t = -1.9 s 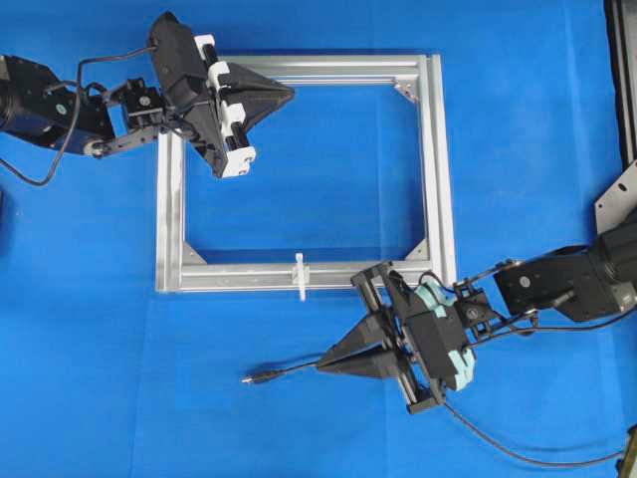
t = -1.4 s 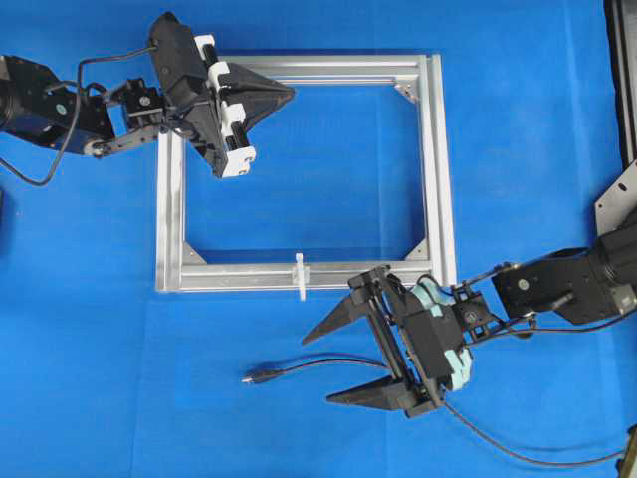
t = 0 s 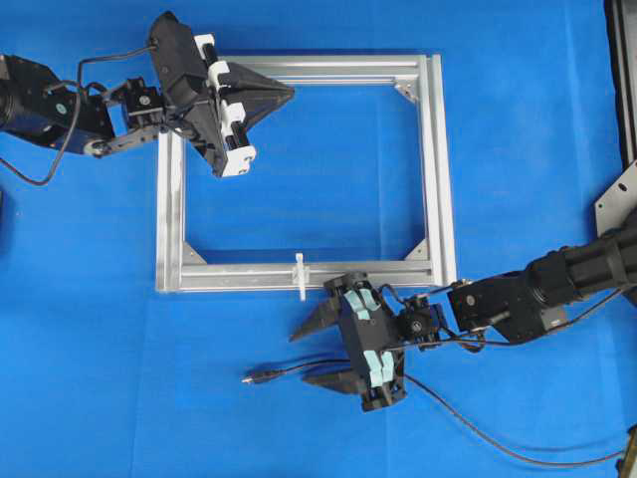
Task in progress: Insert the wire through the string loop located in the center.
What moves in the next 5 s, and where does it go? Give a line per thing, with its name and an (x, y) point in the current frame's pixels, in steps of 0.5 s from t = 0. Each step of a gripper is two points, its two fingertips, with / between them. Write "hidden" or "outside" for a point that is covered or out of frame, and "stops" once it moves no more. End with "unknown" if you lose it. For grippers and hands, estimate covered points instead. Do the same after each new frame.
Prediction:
black wire with USB plug: (436, 400) (437, 393) (437, 389) (438, 387) (440, 384) (442, 382) (442, 382) (442, 382) (452, 376) (473, 362) (488, 341)
robot's right gripper: (303, 384)/(294, 344) (299, 364)/(298, 363) (299, 364)/(298, 363) (301, 364)/(300, 362) (308, 361)/(308, 359) (308, 361)/(307, 360) (308, 361)/(308, 360) (308, 361)/(308, 360) (316, 358)/(316, 357) (375, 341)/(374, 339) (385, 331)/(385, 330)

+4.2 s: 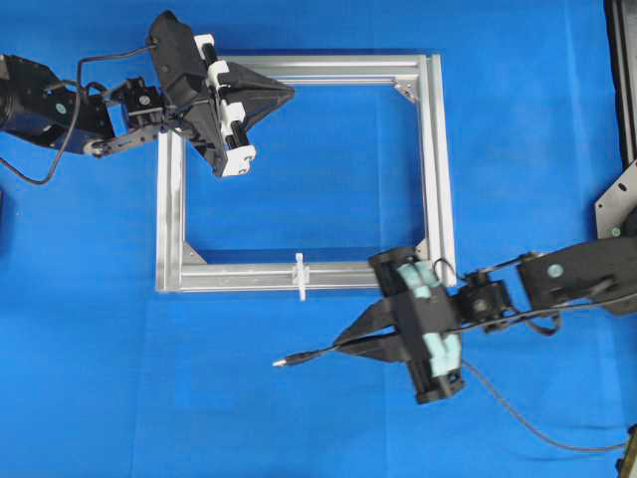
black wire with USB plug: (461, 371) (483, 355) (488, 327) (486, 307) (485, 306) (485, 306) (485, 306) (477, 306) (457, 307) (446, 308) (445, 309)
robot's right gripper: (339, 352)/(338, 350) (387, 336)/(387, 335) (381, 305)/(381, 304) (379, 273)/(379, 272) (378, 273)/(377, 272) (377, 273)/(377, 272) (378, 273)/(377, 272) (372, 274)/(371, 273) (324, 276)/(324, 275) (307, 276)/(307, 275) (307, 276)/(307, 274)

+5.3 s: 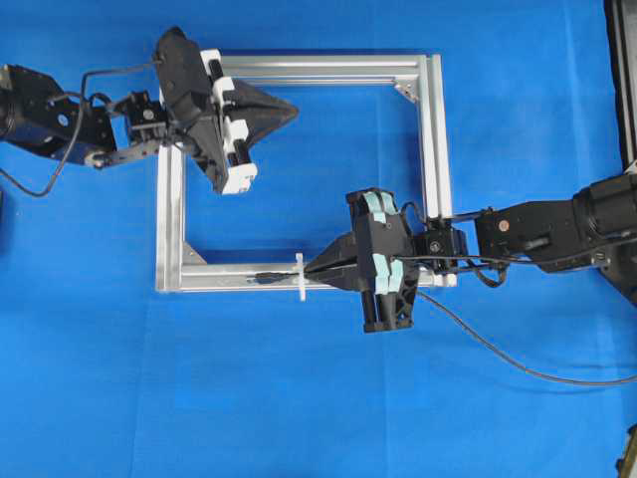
robot's left gripper: (292, 117)/(293, 121) (285, 208)/(285, 213) (274, 272)/(274, 277) (272, 279)/(272, 284) (274, 261)/(267, 314) (274, 258)/(266, 325) (273, 261)/(266, 326) (273, 261)/(266, 326) (274, 261)/(267, 326) (274, 264)/(267, 323) (271, 284)/(270, 294)

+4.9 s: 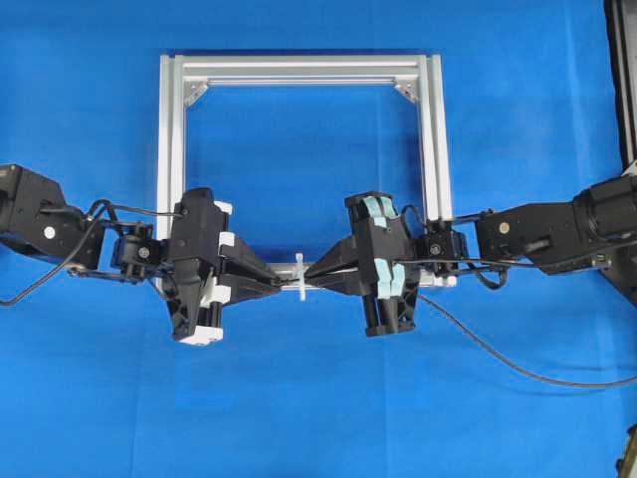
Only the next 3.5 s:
black wire with USB plug: (445, 314) (445, 314) (443, 319) (430, 321) (391, 330) (367, 324) (372, 325) (377, 326)
robot's left gripper: (271, 285)/(270, 295) (271, 285)/(270, 295) (272, 285)/(271, 295) (252, 281)/(251, 291) (173, 274)/(171, 284) (123, 266)/(121, 276) (121, 249)/(114, 287) (125, 236)/(116, 291)
robot's right gripper: (307, 277)/(306, 276) (307, 278)/(307, 277) (309, 306)/(306, 244) (312, 315)/(308, 252) stops

